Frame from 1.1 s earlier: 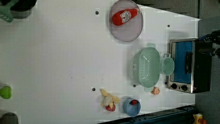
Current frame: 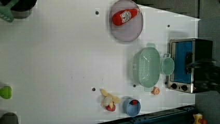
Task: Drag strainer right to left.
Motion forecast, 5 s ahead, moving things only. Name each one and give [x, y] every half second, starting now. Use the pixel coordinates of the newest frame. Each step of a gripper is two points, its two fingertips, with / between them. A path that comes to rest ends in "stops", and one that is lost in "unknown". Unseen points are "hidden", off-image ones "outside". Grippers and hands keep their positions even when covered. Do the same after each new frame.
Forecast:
green oval strainer: [147, 67] [147, 67] [147, 67] [144, 67] [142, 66] [136, 67] [127, 67] [111, 67] [104, 65] [98, 63] [91, 65]
black robot gripper: [186, 66]/[194, 83] [151, 66]/[158, 80] [144, 57]/[147, 71] [140, 58]/[142, 73] [135, 60]/[137, 74] [127, 60]/[129, 75] [116, 60]/[117, 76] [99, 61]/[102, 77] [91, 60]/[94, 76] [84, 58]/[86, 75] [77, 60]/[80, 77]

